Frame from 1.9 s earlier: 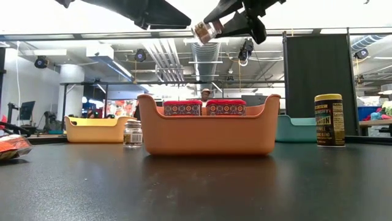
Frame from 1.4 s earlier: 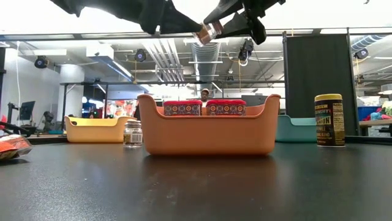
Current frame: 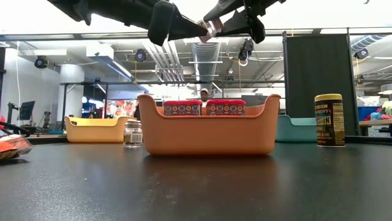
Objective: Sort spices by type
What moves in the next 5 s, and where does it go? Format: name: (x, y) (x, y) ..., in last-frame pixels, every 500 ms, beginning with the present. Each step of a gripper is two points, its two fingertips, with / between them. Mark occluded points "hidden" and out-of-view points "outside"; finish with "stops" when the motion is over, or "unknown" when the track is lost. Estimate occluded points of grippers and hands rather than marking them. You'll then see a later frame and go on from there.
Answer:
small glass spice jar: (209, 29) (206, 34) (181, 25) hidden hidden hidden hidden (183, 4) (209, 16) (214, 23) hidden
left gripper: (208, 33)/(204, 28) (206, 39)/(201, 33) (183, 28)/(178, 25) outside outside outside outside (175, 19)/(177, 9) (183, 39)/(192, 29) (202, 30)/(212, 20) (208, 29)/(218, 19)
right gripper: (203, 20)/(214, 36) (207, 11)/(215, 28) (212, 17)/(219, 28) (191, 0)/(199, 0) outside outside outside (175, 3)/(181, 1) (197, 21)/(204, 13) (206, 37)/(214, 25) (206, 37)/(214, 24)

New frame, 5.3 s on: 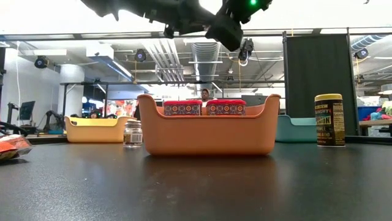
small glass spice jar: hidden (210, 33) (169, 62) (129, 90) (113, 110) (113, 121) hidden hidden hidden hidden hidden
left gripper: (209, 28)/(218, 19) (209, 29)/(213, 23) (167, 57)/(174, 54) (126, 86)/(134, 85) (110, 105)/(119, 106) (110, 118)/(119, 117) (115, 125)/(127, 118) (115, 110)/(127, 109) (122, 88)/(130, 79) (122, 75)/(130, 64) (123, 76)/(131, 66)
right gripper: (205, 36)/(213, 24) (202, 36)/(213, 26) (205, 32)/(214, 26) (207, 29)/(215, 26) (208, 30)/(217, 28) (208, 31)/(217, 28) (208, 31)/(217, 28) (208, 31)/(217, 28) (227, 39)/(239, 37) (255, 50)/(268, 53) (299, 58)/(315, 60)

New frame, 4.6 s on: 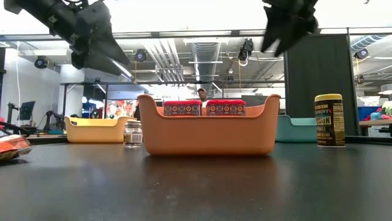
brown seasoning canister with yellow lid: (330, 120) (330, 120) (330, 120) (330, 120) (330, 120) (315, 107) (276, 81) (234, 86) (223, 102) (223, 113) (221, 114)
right gripper: (262, 52)/(275, 56) (308, 59)/(325, 61) (317, 80)/(335, 82) (317, 102)/(338, 101) (321, 112)/(339, 109) (308, 99)/(322, 97) (270, 73)/(283, 73) (233, 79)/(240, 77) (224, 94)/(227, 92) (223, 105)/(227, 103) (217, 110)/(223, 108)

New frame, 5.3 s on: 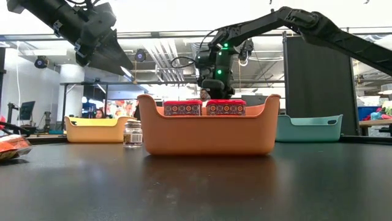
left gripper: (124, 76)/(134, 68) (124, 76)/(134, 68) (124, 76)/(134, 68) (124, 76)/(134, 68) (125, 78)/(134, 68) (127, 82)/(135, 73) (128, 86)/(136, 78) (129, 91)/(138, 84) (126, 89)/(132, 84) (121, 87)/(126, 82) (63, 81)/(79, 95)
right gripper: (214, 116)/(220, 114) (213, 117)/(222, 115) (213, 115)/(223, 113) (216, 100)/(224, 99) (206, 51)/(212, 57) (212, 42)/(217, 51) (221, 44)/(226, 53) (230, 45)/(235, 55) (232, 48)/(238, 57) (234, 50)/(239, 59) (236, 55)/(241, 64)

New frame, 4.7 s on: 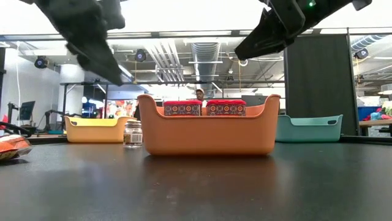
orange spice pouch: (9, 148) (9, 148) (9, 148) (9, 148) (14, 141) (41, 98) (105, 30) (140, 19) (151, 18) (159, 13) (173, 33)
left gripper: (119, 86)/(123, 82) (37, 86)/(60, 105) (8, 118)/(34, 130) (0, 143)/(14, 143) (6, 139)/(16, 136) (36, 95)/(44, 91) (97, 31)/(103, 26) (129, 23)/(134, 18) (139, 23)/(144, 18) (146, 20)/(153, 14) (145, 24)/(155, 16)
right gripper: (234, 52)/(239, 60) (236, 56)/(242, 65) (236, 56)/(242, 65) (236, 56)/(242, 65) (236, 56)/(242, 65) (234, 47)/(239, 56) (221, 18)/(224, 24) (203, 11)/(205, 13) (181, 9)/(184, 11) (168, 14)/(171, 17) outside

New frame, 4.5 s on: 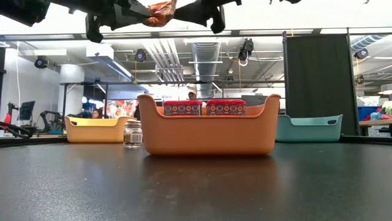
orange spice pouch: (159, 13) (173, 33) (186, 53) (200, 72) hidden hidden hidden hidden hidden (256, 141) (288, 142)
left gripper: (146, 20)/(153, 14) (145, 24)/(155, 16) (144, 28)/(156, 18) (143, 33)/(157, 20) (142, 35)/(157, 24) (138, 22)/(151, 8) outside outside outside outside outside
right gripper: (168, 14)/(171, 17) outside outside outside (237, 23)/(239, 22) (248, 80)/(252, 80) (249, 113)/(257, 115) (248, 128)/(256, 131) (249, 139)/(253, 141) (267, 140)/(270, 140) (292, 125)/(296, 127)

